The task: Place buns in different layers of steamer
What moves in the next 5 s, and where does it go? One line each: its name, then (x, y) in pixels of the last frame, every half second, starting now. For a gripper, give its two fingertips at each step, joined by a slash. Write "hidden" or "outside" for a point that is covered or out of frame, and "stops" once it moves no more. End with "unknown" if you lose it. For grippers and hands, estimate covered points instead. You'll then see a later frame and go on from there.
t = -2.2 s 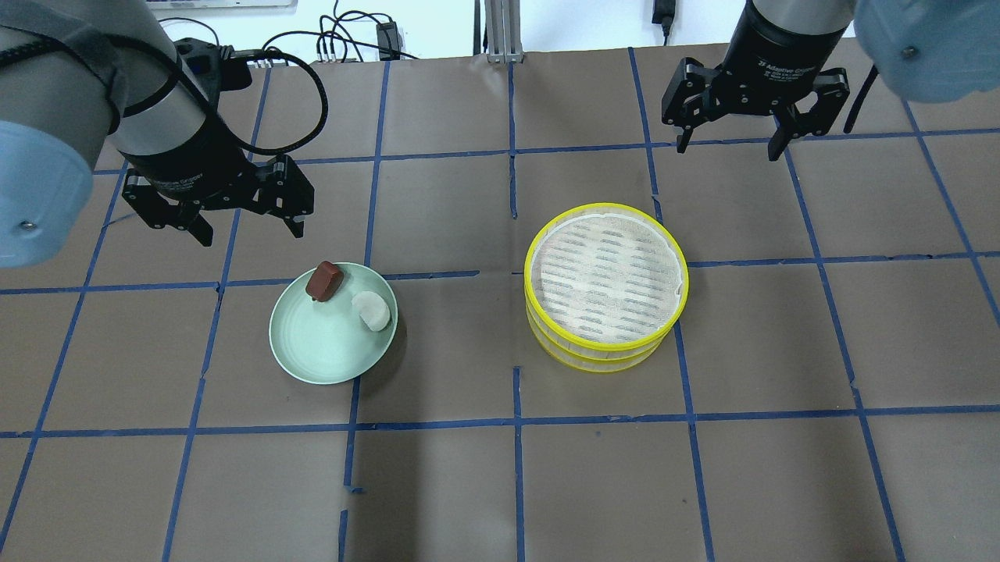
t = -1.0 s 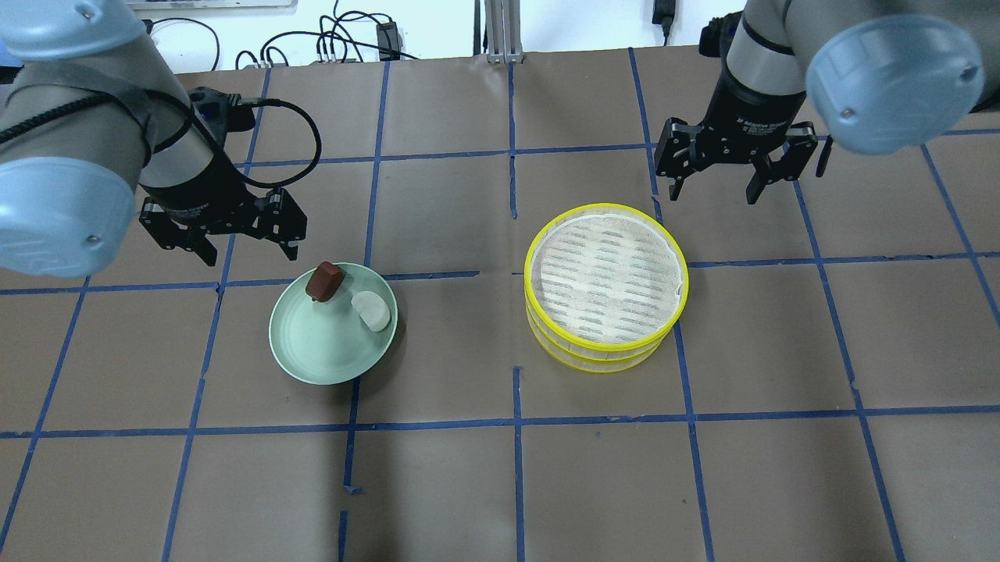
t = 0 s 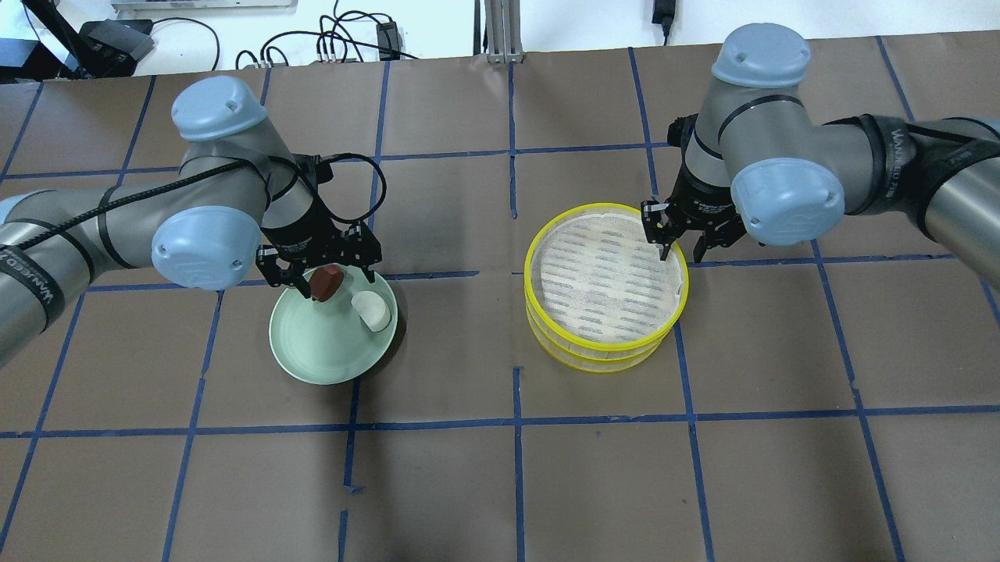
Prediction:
yellow-rimmed steamer layer: (605, 281) (651, 257) (697, 233) (744, 210) (798, 195) (813, 193) (811, 197) (811, 197) (811, 197) (809, 197) (796, 196)
white bun: (372, 311) (377, 310) (382, 310) (389, 304) (413, 264) (499, 259) (592, 270) (600, 281) (594, 295) stops
robot's left gripper: (311, 293)/(370, 279) (338, 311)/(392, 295) (349, 315)/(394, 301) (377, 306)/(392, 301) (394, 262)/(398, 260) (502, 247)/(506, 244) (584, 272)/(594, 266) (566, 277)/(613, 252) (525, 258)/(581, 234) (414, 227)/(470, 219) (329, 226)/(384, 232)
robot's right gripper: (663, 253)/(699, 255) (674, 261)/(681, 261) (697, 248)/(703, 248) (848, 201)/(856, 201) (917, 183)/(925, 183) (911, 190)/(919, 190) (909, 194)/(917, 194) stops

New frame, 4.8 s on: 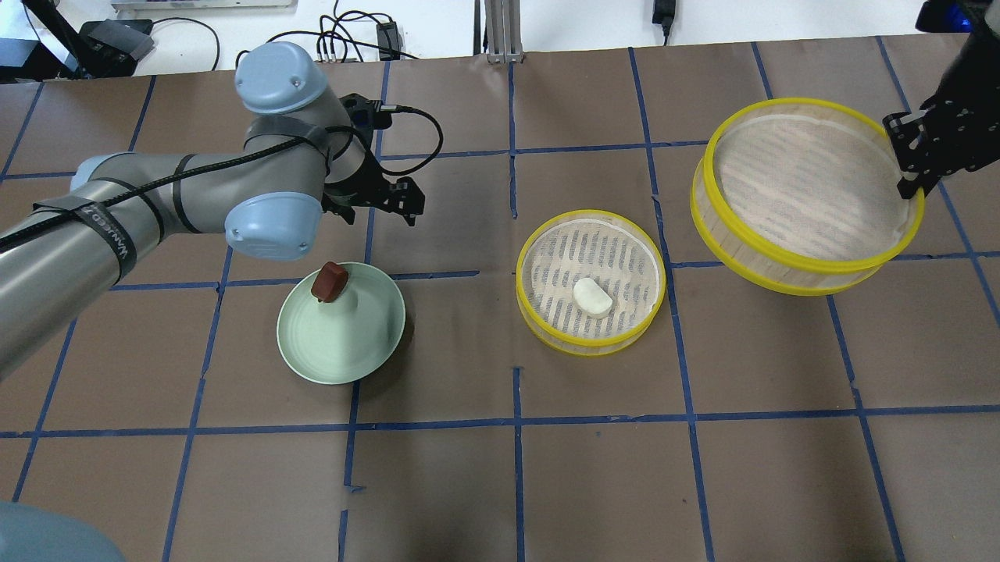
yellow-rimmed steamer layer: (808, 197) (785, 195) (659, 200) (601, 248) (586, 263) (587, 259) (593, 262) stops
brown bun: (330, 281) (330, 281) (330, 281) (330, 281) (328, 281) (326, 272) (366, 245) (407, 221) (432, 223) stops
robot's left gripper: (355, 221)/(411, 222) (323, 247)/(377, 254) (311, 263)/(365, 273) (311, 272)/(364, 282) (310, 276)/(354, 283) (319, 266)/(325, 267) (359, 223)/(364, 223) (402, 212)/(407, 211) (427, 214)/(432, 213) stops
robot's right gripper: (906, 193)/(914, 193) (889, 191)/(897, 191) (742, 188)/(749, 188) (674, 234)/(680, 233) (660, 245)/(666, 244) (660, 238)/(665, 237) (667, 238)/(673, 237) (671, 245)/(677, 244) stops

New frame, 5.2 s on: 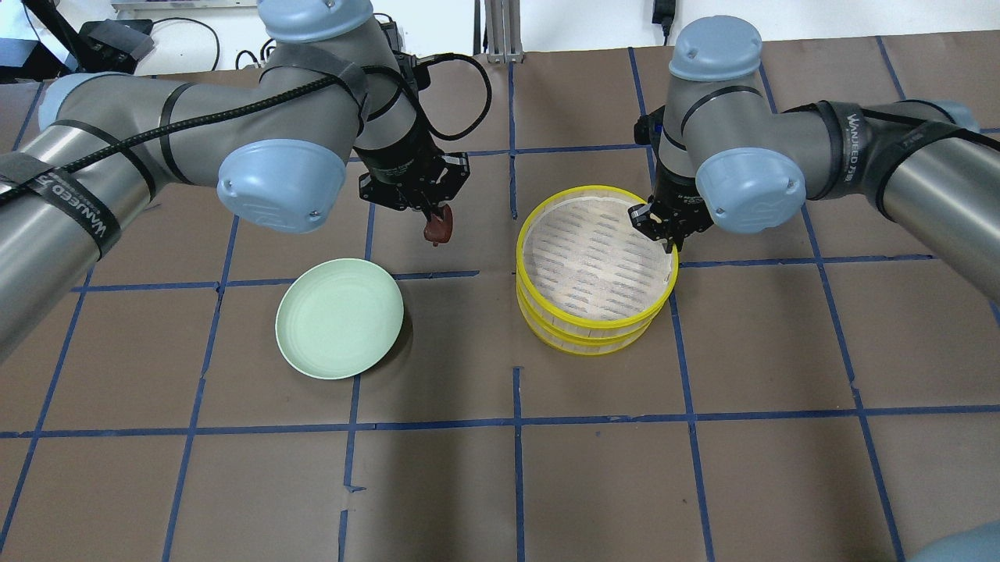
brown bun: (439, 225) (463, 226) (498, 228) (532, 229) (584, 237) (608, 229) (599, 237) (596, 245) stops
robot's left gripper: (434, 216)/(439, 214) (433, 217)/(439, 216) (439, 219)/(444, 217) (512, 220)/(517, 218) (568, 239)/(586, 229) (556, 251)/(613, 218) (548, 253)/(608, 223) (488, 220)/(551, 208) (336, 197)/(398, 191) (265, 222)/(339, 217) (247, 238)/(323, 241)
robot's right gripper: (670, 246)/(676, 245) (667, 248)/(678, 246) (653, 237)/(697, 231) (694, 162)/(771, 160) (721, 165)/(807, 168) (720, 182)/(805, 184) (720, 182)/(806, 184) (720, 184)/(806, 186) (720, 183)/(806, 185) (721, 174)/(808, 179) (716, 171)/(802, 177)

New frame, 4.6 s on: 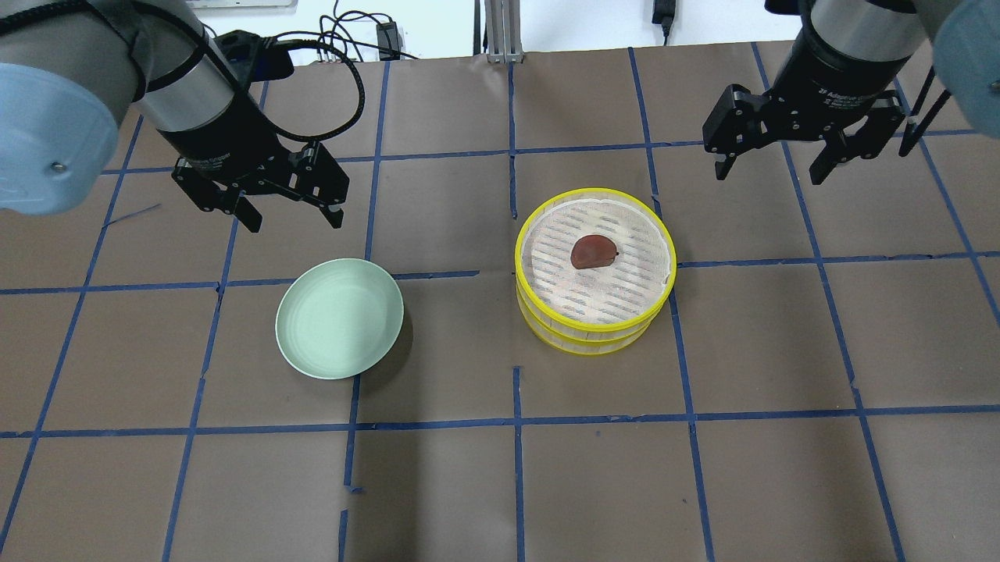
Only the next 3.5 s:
robot's left gripper: (263, 227)/(337, 223) (242, 240)/(318, 244) (232, 244)/(308, 249) stops

